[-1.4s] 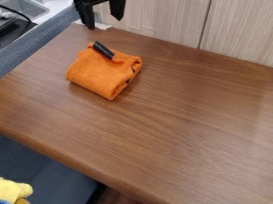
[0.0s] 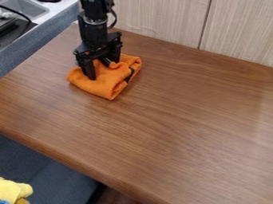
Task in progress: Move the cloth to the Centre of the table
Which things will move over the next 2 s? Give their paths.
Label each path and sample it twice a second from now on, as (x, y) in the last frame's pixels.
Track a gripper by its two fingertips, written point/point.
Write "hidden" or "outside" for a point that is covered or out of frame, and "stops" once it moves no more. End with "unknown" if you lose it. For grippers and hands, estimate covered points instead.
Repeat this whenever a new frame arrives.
folded orange cloth: (105, 73) (119, 74) (139, 86) (149, 100) (150, 103)
black cylindrical handle: (103, 58) (116, 59) (138, 69) (149, 81) (152, 85)
black robot gripper: (93, 80)/(116, 65) (106, 79)/(130, 64) (125, 89)/(151, 76) (132, 102)/(162, 90) (134, 105)/(165, 94)

